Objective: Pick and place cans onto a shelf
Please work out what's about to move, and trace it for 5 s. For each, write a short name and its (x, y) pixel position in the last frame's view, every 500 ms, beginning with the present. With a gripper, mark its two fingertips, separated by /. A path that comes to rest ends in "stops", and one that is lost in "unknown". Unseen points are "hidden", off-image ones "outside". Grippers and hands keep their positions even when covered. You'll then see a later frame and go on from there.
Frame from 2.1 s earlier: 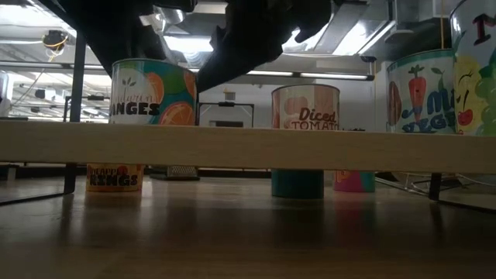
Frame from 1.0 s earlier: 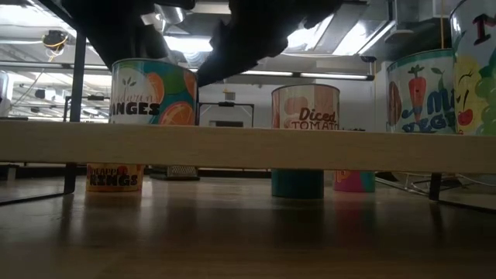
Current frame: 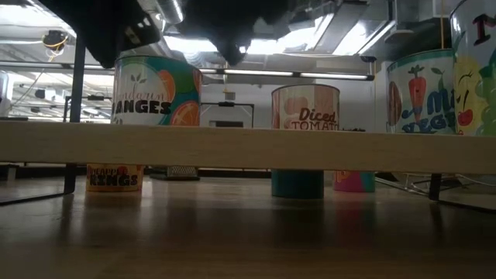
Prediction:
mandarin oranges can: (157, 98) (157, 98) (157, 98) (162, 98) (168, 98) (220, 84) (302, 61) (384, 39) (369, 43) (354, 47) (350, 54)
robot's left gripper: (108, 63)/(102, 58) (120, 55)/(115, 51) (120, 56)/(115, 52) (119, 57)/(114, 52) (119, 57)/(114, 52) (119, 56)/(114, 51) (108, 50)/(102, 45) (114, 49)/(108, 44) (120, 45)/(115, 40) (122, 43)/(117, 38) (123, 43)/(118, 37)
robot's right gripper: (184, 5)/(179, 26) outside (143, 11)/(144, 29) (148, 59)/(149, 71) (148, 70)/(148, 71) outside outside outside outside outside outside

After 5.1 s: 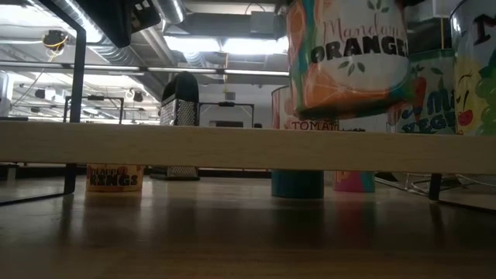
mandarin oranges can: (350, 56) (347, 68) (356, 79) (362, 81) (357, 85) stops
robot's left gripper: (123, 42)/(118, 36) (123, 42)/(118, 36) (123, 42)/(118, 36) (123, 42)/(118, 36) (123, 42)/(118, 36) (133, 34)/(128, 28) (198, 58)/(197, 51) (230, 81)/(231, 78) (234, 89)/(236, 88) stops
robot's right gripper: outside (386, 6)/(383, 7) (397, 19)/(389, 22) (403, 22)/(391, 27) (413, 16)/(381, 31) outside outside (346, 51)/(341, 55) (349, 102)/(348, 104) (350, 121)/(350, 123) (354, 142)/(353, 144)

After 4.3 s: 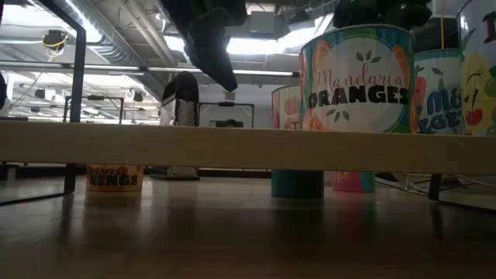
chicken soup can: (353, 165) hidden hidden hidden (286, 127) (278, 161) stops
robot's left gripper: (234, 89)/(236, 88) (234, 89)/(236, 88) (234, 89)/(236, 88) (234, 89)/(235, 89) (234, 90)/(235, 89) (234, 89)/(233, 86) (233, 89)/(232, 87) (233, 89)/(232, 87) (267, 61)/(265, 59) (286, 93)/(284, 92) (278, 140)/(274, 141)
robot's right gripper: (350, 111)/(349, 113) (353, 136)/(352, 137) (352, 146)/(351, 147) (313, 113)/(313, 113) (272, 107)/(271, 107) (271, 137)/(270, 137) (272, 137)/(266, 137) (293, 100)/(287, 102) (350, 52)/(344, 56) (355, 54)/(349, 58) (353, 67)/(348, 70)

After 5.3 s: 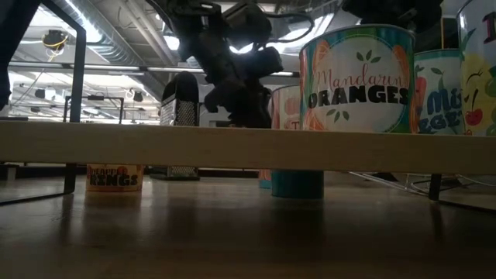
mandarin oranges can: (357, 85) (357, 85) (357, 85) (357, 85) (357, 85) (361, 84) (361, 84) (365, 84) (374, 84) stops
chicken soup can: (277, 164) (267, 135) (204, 82) (146, 40) (126, 81) (114, 87) (113, 92) (115, 94) (121, 94) stops
wooden shelf with black frame: (252, 147) (252, 147) (252, 147) (252, 147) (252, 147) (254, 147) (254, 147) (257, 147) (263, 147) stops
robot's left gripper: (275, 141)/(274, 142) (271, 118)/(271, 118) (236, 42)/(236, 42) outside (140, 38)/(140, 38) (127, 47)/(126, 47) (126, 49)/(125, 43) (128, 46)/(126, 36) (140, 20)/(139, 7) (173, 19)/(174, 12) (147, 72)/(150, 65)

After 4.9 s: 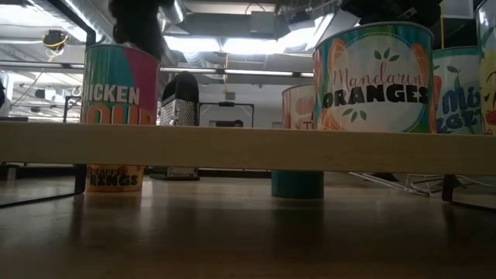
pineapple rings can: (115, 175) (115, 175) (115, 175) (115, 175) (115, 175) (114, 170) hidden (199, 94) (214, 55) (229, 17) hidden
robot's left gripper: (162, 60)/(165, 53) (123, 114)/(125, 109) (110, 156)/(112, 151) (111, 164)/(114, 158) (107, 177)/(110, 172) (114, 173)/(115, 172) (159, 143)/(159, 143) (207, 88)/(207, 88) (223, 39)/(223, 39) (227, 25)/(227, 25) outside
robot's right gripper: (352, 66)/(346, 69) (351, 65)/(345, 68) (350, 65)/(345, 68) (350, 65)/(345, 68) (350, 65)/(345, 68) (350, 65)/(345, 68) (345, 61)/(340, 64) stops

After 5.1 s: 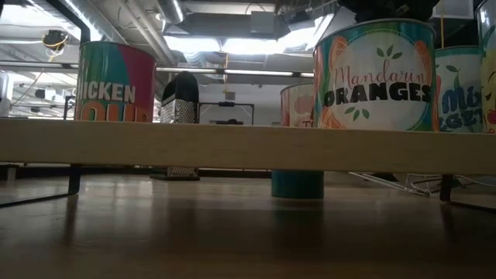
pineapple rings can: hidden (241, 33) (227, 55) (213, 78) (208, 88) stops
robot's left gripper: outside (225, 44)/(225, 43) (200, 84)/(201, 84) (198, 99)/(201, 97) (203, 105)/(214, 97) (208, 90)/(219, 78) (253, 62)/(261, 51) (271, 94)/(275, 90) (283, 107)/(287, 103) (294, 143)/(298, 140) (296, 150)/(300, 148)
robot's right gripper: (343, 60)/(338, 63) (343, 60)/(338, 63) (344, 60)/(339, 64) (344, 61)/(339, 64) (344, 61)/(339, 64) (344, 60)/(339, 64) (346, 62)/(341, 66) (348, 64)/(343, 67) (350, 65)/(345, 68) (355, 68)/(349, 71) (358, 70)/(353, 73)

